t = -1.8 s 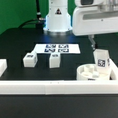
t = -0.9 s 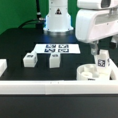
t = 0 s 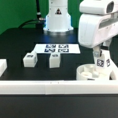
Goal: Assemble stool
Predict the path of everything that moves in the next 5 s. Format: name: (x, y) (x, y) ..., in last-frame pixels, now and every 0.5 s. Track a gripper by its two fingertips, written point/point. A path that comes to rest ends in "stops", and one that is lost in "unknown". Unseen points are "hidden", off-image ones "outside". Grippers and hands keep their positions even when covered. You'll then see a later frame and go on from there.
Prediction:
white stool leg: (102, 62) (105, 62) (106, 62) (107, 62) (109, 62) (109, 62) (109, 62) (108, 61) (107, 60) stops
round white stool seat: (93, 74) (94, 75) (94, 75) (95, 75) (96, 74) (96, 73) (94, 71) (93, 68) (93, 70) stops
gripper: (99, 56)/(104, 52) (99, 55)/(107, 53) (102, 54)/(114, 54) (103, 53)/(115, 55) (110, 53)/outside (112, 52)/outside (114, 53)/(115, 56) outside/(115, 56) (117, 46)/(114, 51) (112, 37)/(110, 41) (104, 38)/(105, 42)

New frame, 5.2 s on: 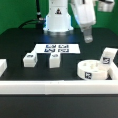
gripper: (88, 38)/(91, 41) (79, 38)/(82, 41) (72, 41)/(85, 44) (66, 44)/(85, 44) (53, 46)/(75, 45) (40, 52)/(61, 51) (43, 52)/(63, 50) (42, 54)/(61, 53) (40, 55)/(59, 55) (42, 50)/(61, 51) (44, 56)/(63, 58)

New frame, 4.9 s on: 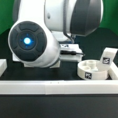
gripper: (43, 55)/(61, 57) (46, 61)/(64, 62) (53, 62)/(56, 62) (56, 54)/(56, 54) (59, 45)/(59, 45) (54, 48)/(62, 48) (48, 51)/(67, 49) (43, 52)/(62, 51) (49, 56)/(68, 57) (51, 59)/(69, 59) (52, 60)/(70, 61)

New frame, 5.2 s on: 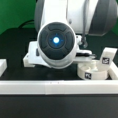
white stool leg: hidden hidden hidden (61, 48) (63, 49) (68, 45) (79, 40) (82, 40) (88, 42) (88, 44) (86, 46)
gripper: (52, 60)/(70, 61) (55, 60)/(64, 61) (54, 60)/(63, 61) (56, 49)/(67, 49) (56, 52)/(67, 52) (61, 42)/(73, 42) (71, 36)/(83, 35) (77, 32)/(90, 31) (84, 35)/(96, 33) (81, 35)/(93, 33) (80, 36)/(92, 34)

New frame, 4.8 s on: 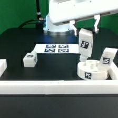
white stool leg: (86, 44) (87, 49) (89, 50) (84, 48) (80, 48) (83, 50) (85, 51) (87, 53) (86, 56) (85, 57) (84, 57)
gripper: (81, 36)/(92, 34) (83, 40)/(94, 39) (84, 42)/(95, 40) (79, 40)/(91, 38) (75, 40)/(87, 37) (78, 42)/(90, 40) (79, 43)/(90, 41) (81, 45)/(92, 42) (81, 48)/(92, 45) (79, 49)/(90, 47) (77, 48)/(96, 43)

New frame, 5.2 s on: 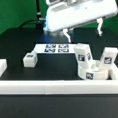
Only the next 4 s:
gripper: (75, 45)/(96, 40) (73, 35)/(96, 29) (71, 36)/(94, 30) (75, 35)/(97, 26) (77, 37)/(98, 28) (81, 42)/(94, 34) (81, 48)/(90, 40) (80, 56)/(91, 47) (80, 57)/(90, 47)

